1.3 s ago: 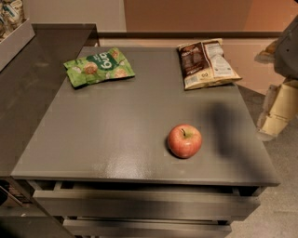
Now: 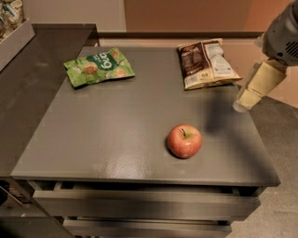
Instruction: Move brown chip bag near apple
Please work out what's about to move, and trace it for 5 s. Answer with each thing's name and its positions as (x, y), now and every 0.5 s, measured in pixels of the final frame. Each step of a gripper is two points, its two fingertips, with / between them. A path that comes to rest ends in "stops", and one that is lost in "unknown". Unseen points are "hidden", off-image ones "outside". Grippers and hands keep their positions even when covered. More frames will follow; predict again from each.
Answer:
brown chip bag: (206, 64) (206, 64) (206, 64) (206, 64) (206, 64) (206, 64) (206, 64) (206, 64) (206, 64) (208, 64) (213, 62)
robot gripper: (239, 108)/(258, 43) (227, 89)/(260, 41) (216, 71)/(258, 40) (203, 67)/(250, 46) (195, 63)/(244, 50) (191, 61)/(240, 53) (188, 61)/(237, 54) (189, 64)/(237, 57) (193, 68)/(231, 61) (198, 71)/(223, 65) (209, 70)/(220, 65)

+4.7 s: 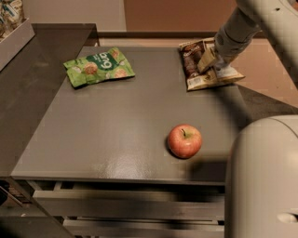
brown chip bag: (209, 64) (212, 61) (208, 60) (196, 60) (187, 64) (187, 73) (185, 82) (183, 88) (181, 93) (180, 96) (179, 99)
robot gripper: (200, 72)/(222, 66) (209, 69)/(220, 65) (209, 66)/(217, 63) (202, 66)/(209, 61) (199, 69)/(204, 63) (203, 77)/(205, 68) (204, 84)/(205, 73) (203, 90)/(204, 78) (202, 94)/(203, 81) (206, 101)/(202, 79) (216, 116)/(199, 69)

